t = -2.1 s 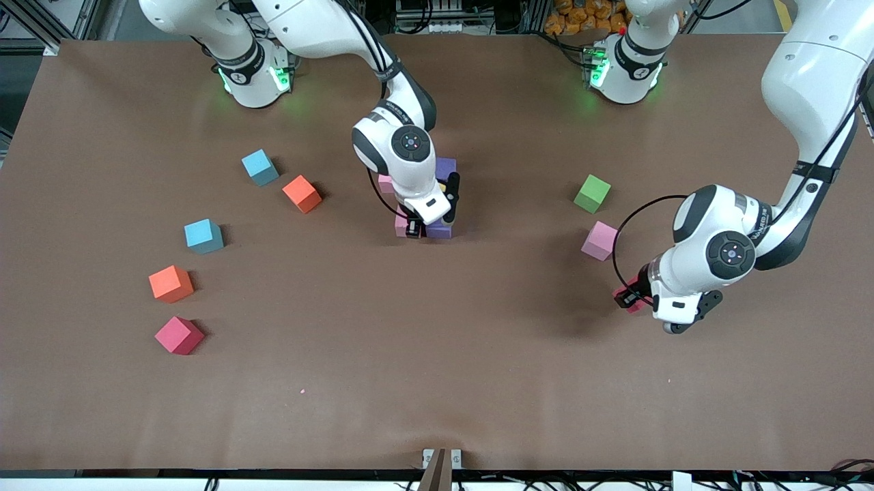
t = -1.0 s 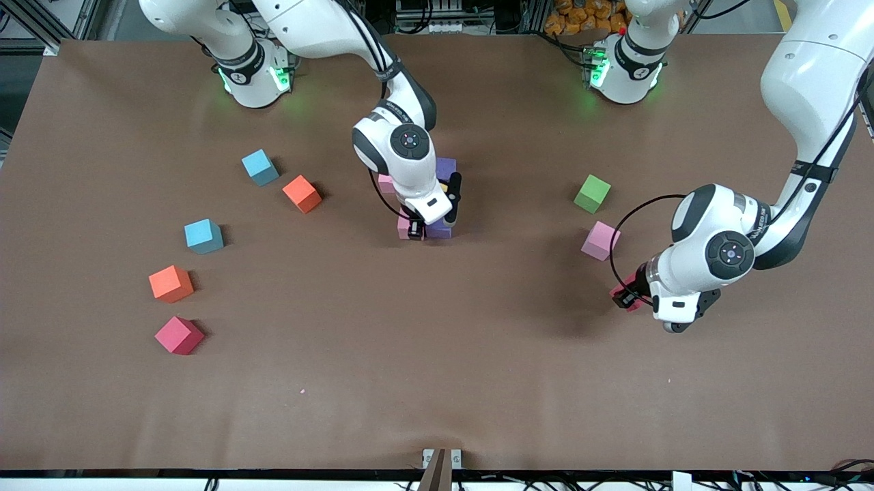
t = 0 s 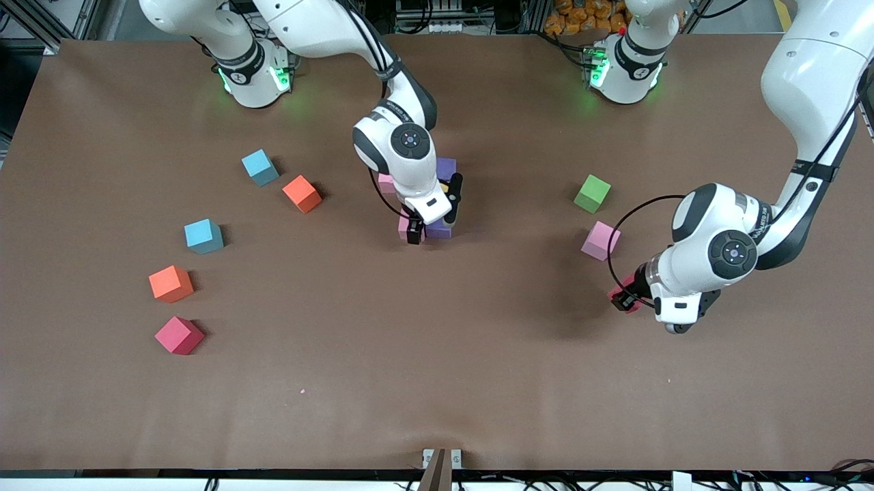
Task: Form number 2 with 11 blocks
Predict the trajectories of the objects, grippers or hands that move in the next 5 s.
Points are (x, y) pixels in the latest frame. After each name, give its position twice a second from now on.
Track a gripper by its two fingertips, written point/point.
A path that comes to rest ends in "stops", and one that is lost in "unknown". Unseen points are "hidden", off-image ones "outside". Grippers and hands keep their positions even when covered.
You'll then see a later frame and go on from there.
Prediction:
red block: (628, 295) (613, 291) (599, 288) (581, 283) (537, 264) (480, 241) (429, 223) (392, 211) (386, 214) stops
red block: (179, 336) (179, 336) (179, 336) (179, 336) (179, 336) (180, 336) (182, 337) (183, 337) (186, 337) (196, 339) (210, 320)
robot's left gripper: (617, 300)/(633, 283) (606, 299)/(620, 281) (594, 298)/(606, 277) (573, 294)/(582, 272) (538, 280)/(543, 255) (468, 239)/(471, 216) (422, 236)/(423, 213) (380, 218)/(382, 197) stops
robot's right gripper: (416, 239)/(423, 208) (414, 229)/(420, 197) (399, 221)/(408, 187) (315, 262)/(336, 228) (223, 283)/(253, 254) (174, 309)/(201, 277) (181, 342)/(204, 309) (163, 348)/(186, 315) (173, 349)/(194, 317) (188, 350)/(202, 327) (199, 334)/(213, 311)

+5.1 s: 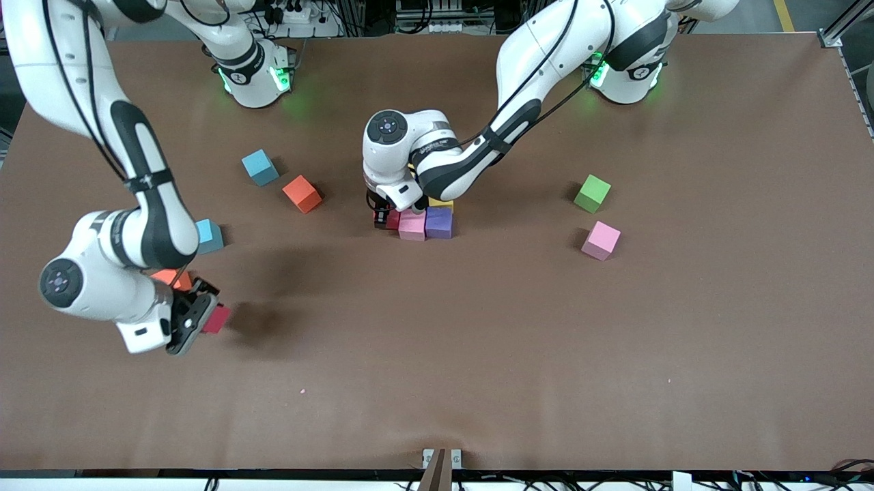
red block: (212, 318) (232, 281) (246, 271) (260, 260) (288, 250) (337, 240) (364, 236) (376, 237) (388, 237) stops
robot's left gripper: (380, 223)/(382, 203) (382, 228)/(385, 209) (379, 231)/(385, 201) (386, 224)/(392, 192) (459, 243)/(465, 208) (552, 258)/(559, 222) (612, 272)/(621, 237) (631, 276)/(646, 242) (638, 280)/(660, 249) (649, 286)/(671, 255) (654, 283)/(679, 252)
robot's right gripper: (203, 329)/(217, 307) (223, 290)/(238, 271) (233, 267)/(250, 248) (250, 267)/(268, 249) (272, 257)/(293, 245) (326, 235)/(350, 231) (365, 238)/(388, 241) (371, 242)/(393, 245) (377, 239)/(399, 242) stops

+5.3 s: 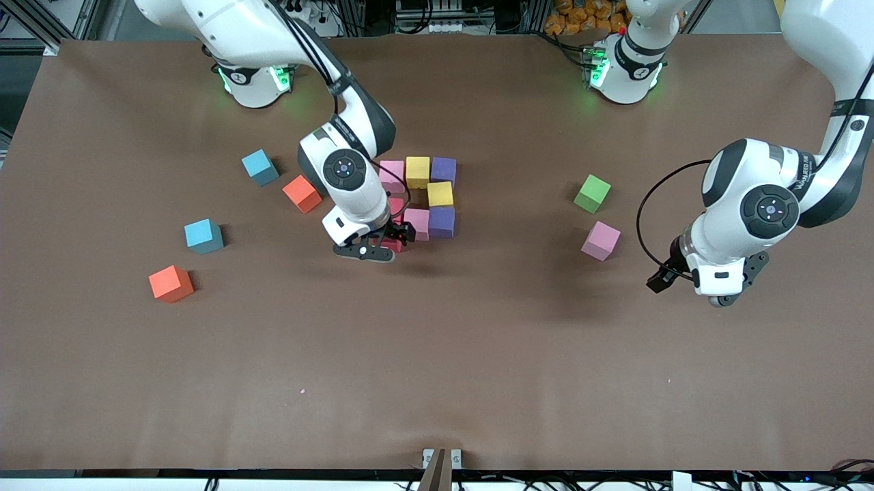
robot's right gripper: (367, 238)/(403, 242) (344, 231)/(382, 232) (274, 245)/(312, 233) (200, 269)/(235, 247) (150, 293)/(183, 269) (145, 302)/(176, 280) (156, 299)/(178, 283) (165, 295)/(183, 283) (165, 290)/(188, 275) (160, 282)/(184, 267) (165, 283)/(185, 270)

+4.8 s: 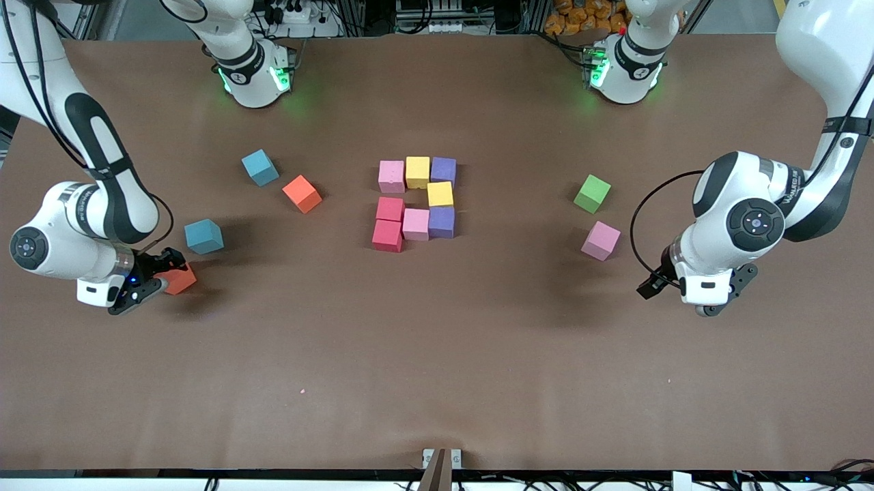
orange block: (175, 277) (205, 284) (271, 283) (328, 273) (357, 271) (385, 269) stops
robot's left gripper: (645, 289)/(673, 261) (644, 289)/(672, 261) (646, 291)/(673, 264) (619, 278)/(640, 247) (599, 259)/(617, 227) (601, 252)/(617, 221) (593, 251)/(609, 221) stops
robot's right gripper: (161, 281)/(182, 267) (179, 290)/(200, 276) (260, 285)/(283, 273) (323, 269)/(347, 265) (366, 270)/(389, 270) (373, 267)/(396, 266) (369, 262)/(391, 262) (370, 261)/(392, 261) (368, 262)/(395, 262) (364, 264)/(399, 264) (338, 267)/(377, 265)

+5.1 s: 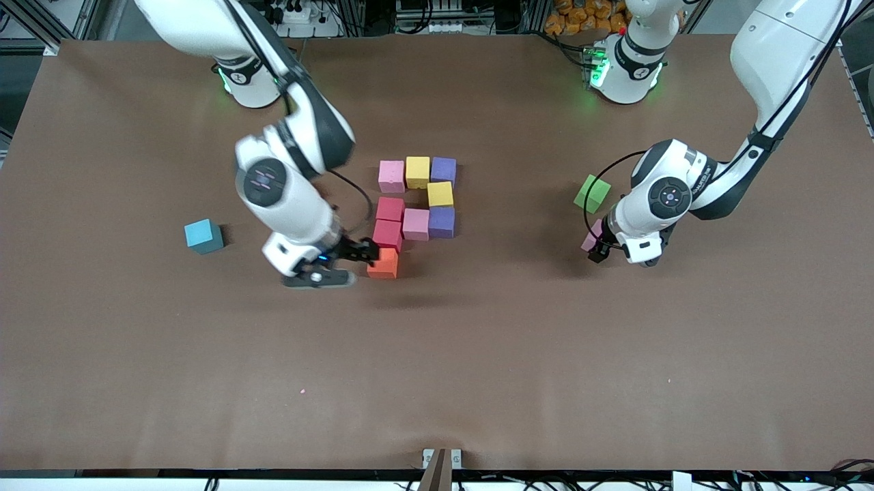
pink block: (599, 239) (602, 251) (589, 263) (522, 276) (474, 280) (437, 279) (415, 273) (411, 263) stops
robot's left gripper: (593, 253)/(607, 223) (594, 252)/(605, 229) (591, 280)/(599, 258) (519, 292)/(522, 270) (453, 285)/(454, 263) (419, 285)/(419, 264) (410, 282)/(410, 262) (409, 271)/(410, 251) (411, 273)/(411, 252) (410, 276)/(410, 256) (410, 282)/(410, 249)
robot's right gripper: (331, 265)/(370, 263) (227, 245)/(271, 244) (143, 215)/(191, 214) (63, 185)/(117, 183) (27, 171)/(83, 171) (18, 169)/(76, 170) outside/(45, 167) outside/(47, 166) outside/(55, 171) stops

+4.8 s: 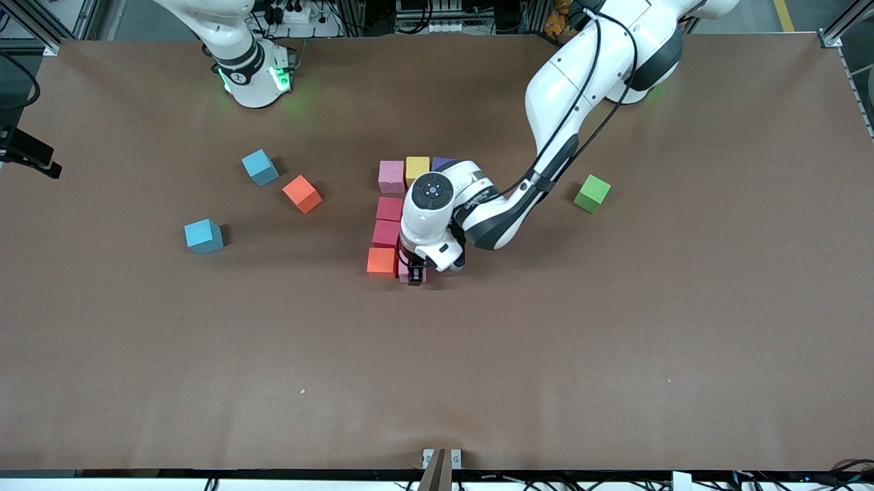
green block: (591, 194) (591, 194) (591, 194) (591, 194) (591, 194) (591, 194) (591, 194) (592, 196) (593, 204) (565, 226) (512, 251)
robot's left gripper: (411, 279)/(411, 256) (412, 279)/(413, 245) (422, 268)/(425, 233) (470, 250)/(478, 214) (547, 218)/(561, 187) (587, 215)/(603, 184) (591, 206)/(606, 176) (587, 206)/(603, 177) (593, 213)/(602, 193) (568, 239)/(576, 217) (512, 262)/(518, 241)
robot's right gripper: outside/(58, 173) outside/(48, 183) outside/(43, 190) outside/(61, 200) stops

